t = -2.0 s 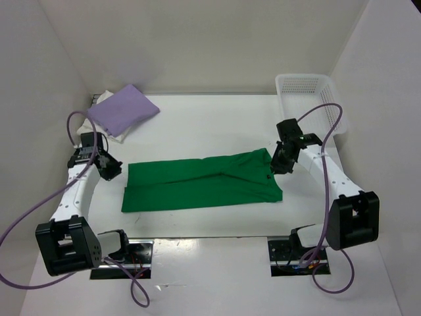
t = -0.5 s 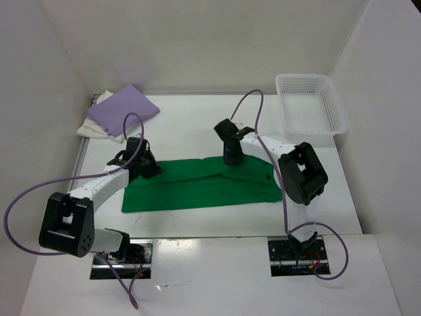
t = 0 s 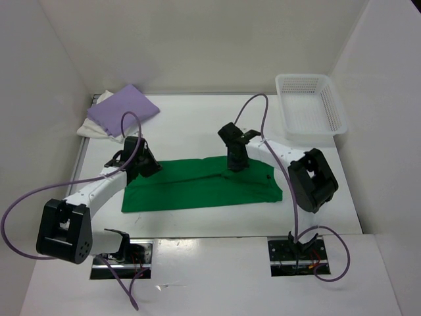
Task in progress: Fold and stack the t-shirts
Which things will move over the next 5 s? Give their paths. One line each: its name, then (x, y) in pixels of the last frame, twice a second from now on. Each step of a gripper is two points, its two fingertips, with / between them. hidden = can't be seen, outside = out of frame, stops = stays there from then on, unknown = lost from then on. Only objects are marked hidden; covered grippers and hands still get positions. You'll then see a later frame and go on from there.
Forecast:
robot's left gripper: (162, 168)/(162, 168) (159, 157)/(159, 157) (178, 160)/(178, 160) (179, 168)/(180, 168) (163, 168)/(164, 168) (163, 161)/(163, 161) (177, 166)/(178, 166) stops
robot's right gripper: (235, 171)/(235, 171) (224, 190)/(225, 190) (261, 151)/(263, 153) (263, 156)/(267, 159) (270, 159)/(271, 160) (271, 160)/(272, 160) (262, 184)/(265, 187) (262, 184)/(265, 187) (261, 185)/(263, 187) stops

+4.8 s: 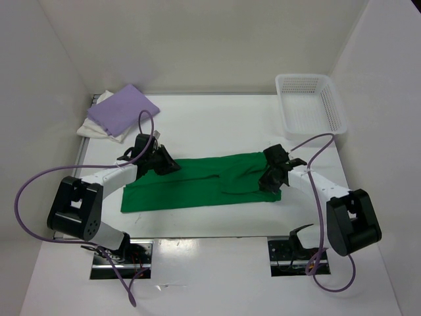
green t-shirt: (203, 182) (203, 182) (203, 183) (190, 170) (181, 160) (182, 158) (182, 158) (204, 162) (213, 163) stops
robot's left gripper: (179, 168)/(180, 168) (179, 168)/(180, 168) (179, 168)/(180, 167) (162, 176)/(163, 175) (163, 171)/(163, 171) (161, 166)/(161, 166) (160, 165)/(160, 165) (174, 173)/(174, 173) (170, 197)/(188, 191) (173, 208)/(182, 204) (180, 221)/(188, 219)
robot's right gripper: (261, 189)/(261, 189) (260, 193)/(260, 193) (257, 190)/(259, 192) (240, 168)/(240, 168) (213, 119)/(213, 120) (183, 168)/(183, 168) (173, 187)/(181, 189) (221, 183)/(221, 183) (233, 201)/(241, 206) (235, 218)/(241, 222) (231, 220)/(236, 224)

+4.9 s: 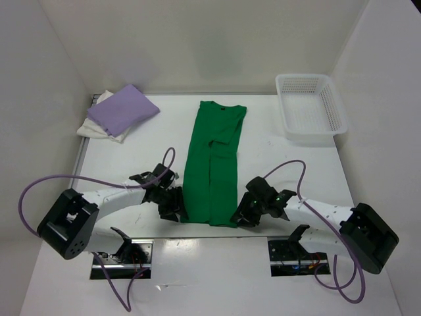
green t-shirt: (213, 163) (213, 163) (214, 150) (215, 141) (215, 140) (215, 140) (208, 149) (203, 157) (203, 156) (203, 153) (202, 149)
robot's left gripper: (178, 220)/(187, 217) (183, 220)/(183, 220) (183, 178)/(183, 178) (188, 149)/(188, 149) (181, 141)/(189, 138) (194, 160)/(199, 158) (188, 184)/(193, 182) (173, 200)/(188, 195) (180, 199)/(186, 196) (178, 194)/(178, 194) (171, 181)/(171, 181)
robot's right gripper: (231, 220)/(236, 224) (234, 223)/(234, 223) (238, 178)/(238, 178) (241, 151)/(241, 151) (239, 140)/(245, 143) (224, 165)/(224, 165) (225, 183)/(226, 183) (234, 182)/(243, 186) (233, 190)/(236, 191) (231, 195)/(231, 195) (227, 182)/(227, 182)

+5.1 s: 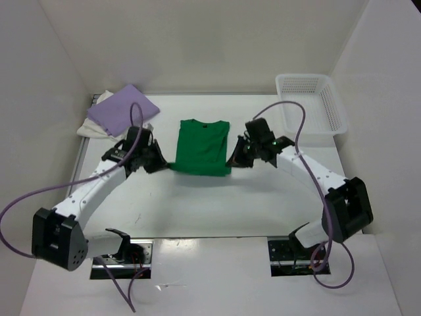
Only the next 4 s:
green t-shirt: (202, 148) (204, 138) (204, 138) (203, 138) (203, 138) (203, 138) (217, 136) (166, 122) (124, 113)
robot's left gripper: (169, 167)/(169, 167) (178, 123)/(178, 123) (167, 112)/(172, 109) (194, 160)/(199, 158) (178, 152)/(192, 143) (174, 141)/(185, 134) (204, 134)/(205, 134) (156, 82)/(156, 82) (93, 143)/(98, 124)
robot's right gripper: (227, 165)/(227, 165) (228, 119)/(228, 119) (226, 112)/(229, 113) (220, 155)/(220, 155) (220, 153)/(222, 154) (224, 150)/(228, 152) (227, 154)/(231, 155) (235, 150)/(239, 153) (229, 157)/(237, 161)

